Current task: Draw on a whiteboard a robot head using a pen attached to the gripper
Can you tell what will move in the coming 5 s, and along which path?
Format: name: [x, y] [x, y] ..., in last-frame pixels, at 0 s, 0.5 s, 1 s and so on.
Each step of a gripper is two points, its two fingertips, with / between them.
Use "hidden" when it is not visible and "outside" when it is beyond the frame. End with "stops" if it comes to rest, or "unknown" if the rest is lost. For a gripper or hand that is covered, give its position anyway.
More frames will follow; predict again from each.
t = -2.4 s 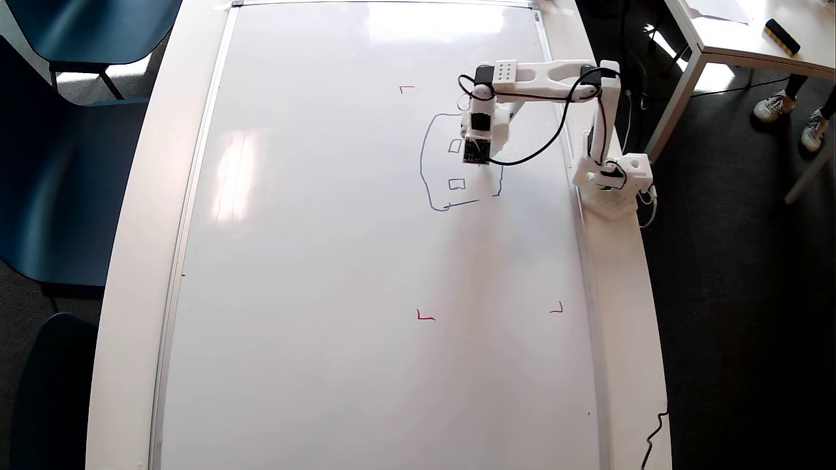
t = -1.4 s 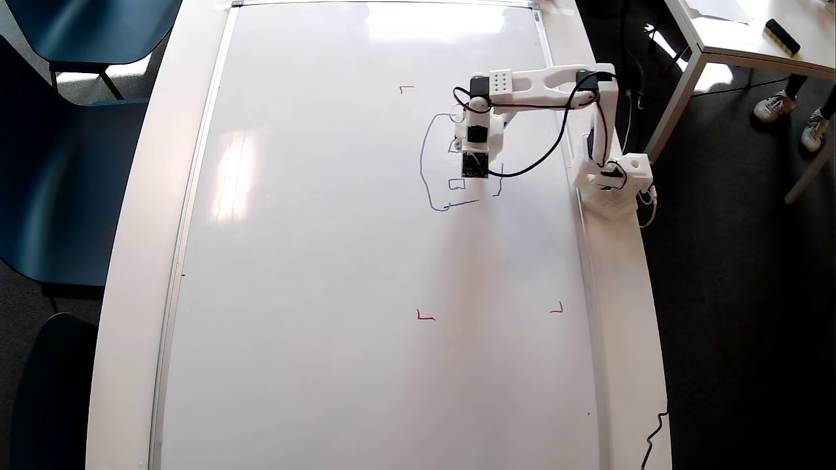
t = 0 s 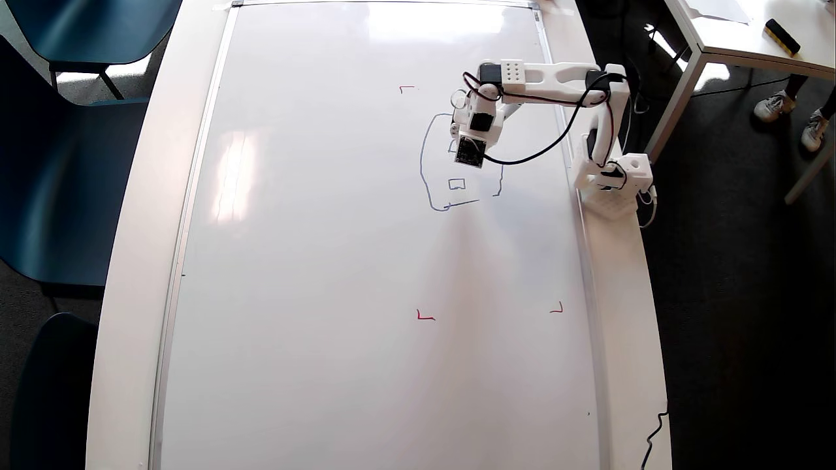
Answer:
marker pen: [455, 129] [438, 140] [428, 148] [422, 151] [415, 153] [410, 155] [406, 160] [405, 168] [402, 167] [398, 159] [402, 151]
gripper: [459, 160]/[459, 160] [443, 169]/[443, 169] [433, 176]/[433, 176] [427, 176]/[427, 175] [424, 182]/[424, 182] [415, 184]/[415, 184] [410, 189]/[410, 189] [410, 198]/[410, 198] [403, 196]/[403, 196] [398, 187]/[398, 187] [405, 182]/[405, 182]

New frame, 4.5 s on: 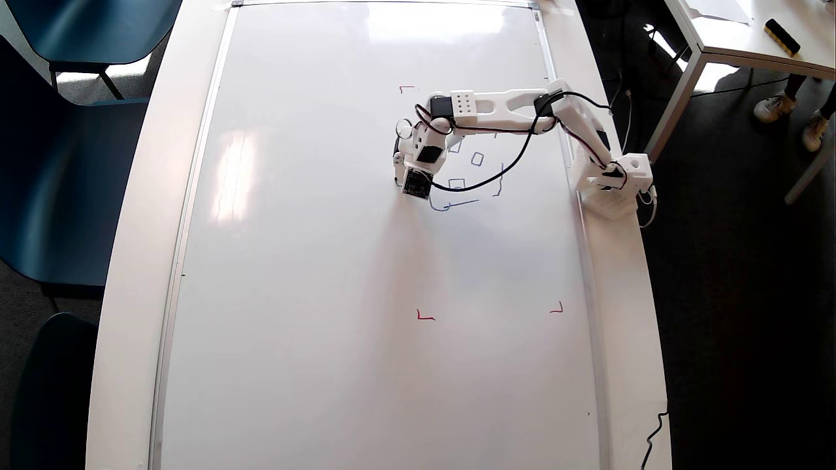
marker pen: [398, 159] [402, 151] [407, 153] [409, 159] [414, 142] [447, 153] [472, 159] [482, 167] [479, 175] [476, 179] [473, 183]
gripper: [398, 187]/[398, 187] [405, 182]/[405, 182] [413, 181]/[413, 180] [414, 189]/[414, 189] [410, 172]/[410, 172] [451, 182]/[451, 182] [477, 186]/[477, 186] [492, 195]/[492, 195] [490, 200]/[490, 200] [483, 206]/[483, 206] [484, 208]/[484, 208]

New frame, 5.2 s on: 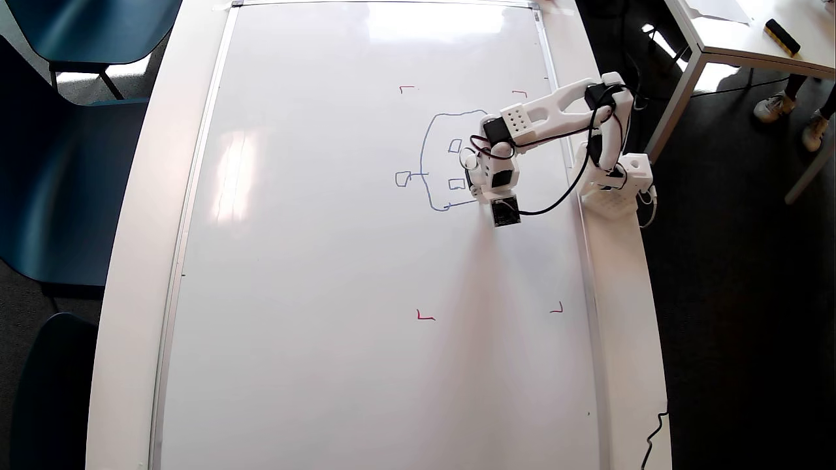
marker pen: [472, 184] [476, 183] [479, 183] [485, 179] [494, 154] [494, 148] [495, 141] [493, 138] [489, 133] [482, 118] [480, 111]
gripper: [484, 210]/[484, 210] [484, 210]/[484, 210] [493, 208]/[493, 208] [496, 205]/[496, 205] [499, 180]/[499, 180] [511, 168]/[511, 168] [508, 160]/[508, 160] [505, 166]/[505, 166] [503, 164]/[503, 164] [494, 149]/[494, 149] [493, 142]/[493, 142]

